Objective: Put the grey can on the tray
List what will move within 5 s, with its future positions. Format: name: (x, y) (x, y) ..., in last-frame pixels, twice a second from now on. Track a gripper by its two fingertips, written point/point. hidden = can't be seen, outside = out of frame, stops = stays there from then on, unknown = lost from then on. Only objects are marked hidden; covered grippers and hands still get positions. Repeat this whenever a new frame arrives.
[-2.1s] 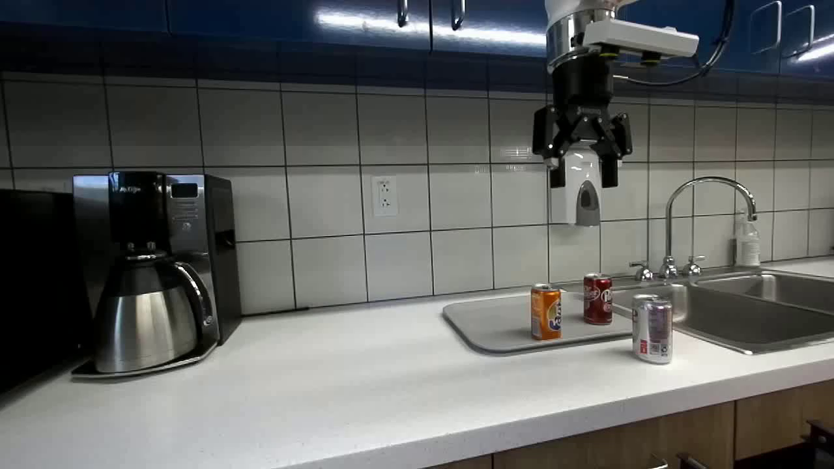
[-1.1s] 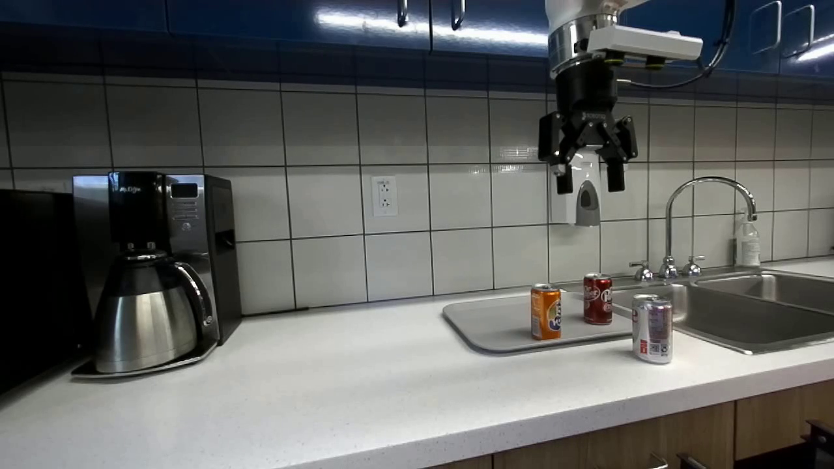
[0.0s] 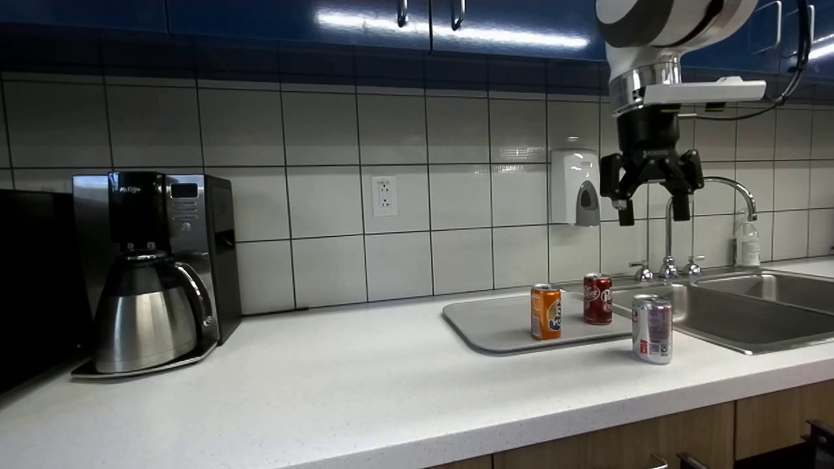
grey soda can: (653, 330) (653, 330) (653, 330) (653, 330) (653, 330) (653, 330) (653, 330) (653, 330) (653, 330) (653, 330) (633, 306)
gripper: (678, 219)/(631, 225) (672, 261)/(627, 266) (672, 275)/(629, 281) (675, 279)/(632, 285) (680, 290)/(639, 298) (681, 300)/(641, 309) (673, 305)/(634, 314) (671, 313)/(632, 323) (675, 319)/(636, 329) (669, 325)/(642, 332) (659, 317)/(633, 323)

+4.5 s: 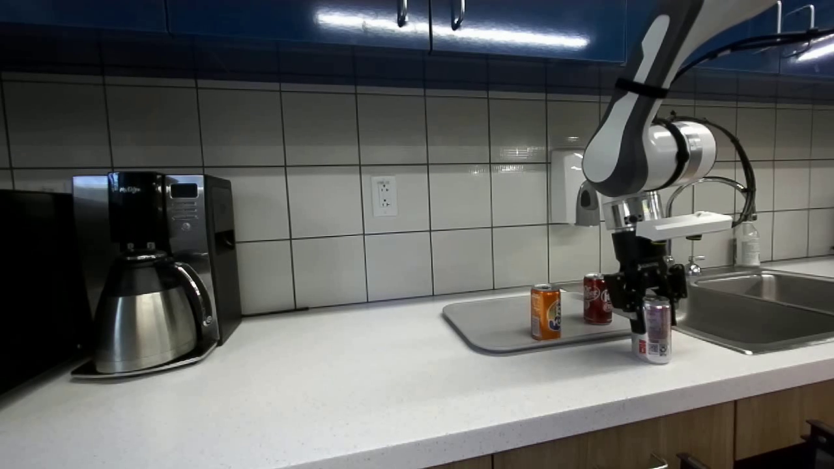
grey soda can: (653, 330) (631, 304) (611, 282) (598, 276) (582, 281) (573, 285) (563, 289) (557, 293) (554, 295) stops
gripper: (669, 325)/(642, 332) (657, 315)/(631, 321) (625, 278)/(600, 282) (613, 274)/(590, 278) (596, 279)/(573, 283) (584, 284)/(562, 288) (577, 290)/(555, 294) (567, 289)/(546, 293) (563, 292)/(542, 297) (565, 293)/(541, 298) (566, 278)/(535, 284)

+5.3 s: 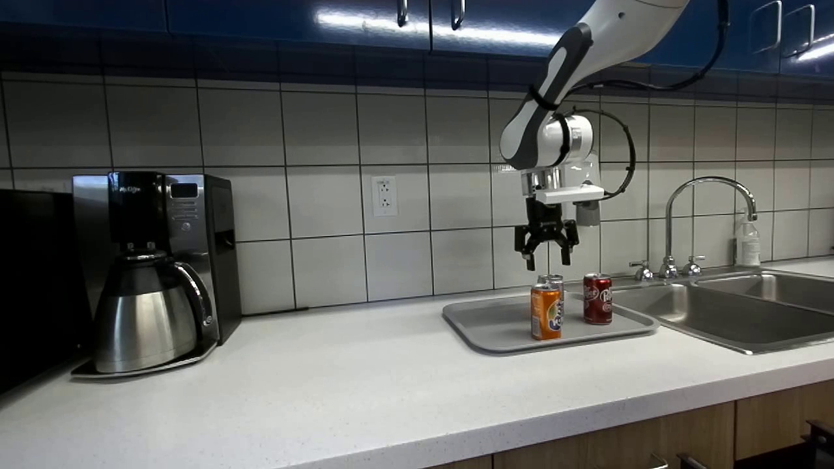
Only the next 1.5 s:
gripper: (565, 265)/(534, 271) (570, 245)/(538, 250) (590, 235)/(556, 239) (629, 230)/(590, 233)

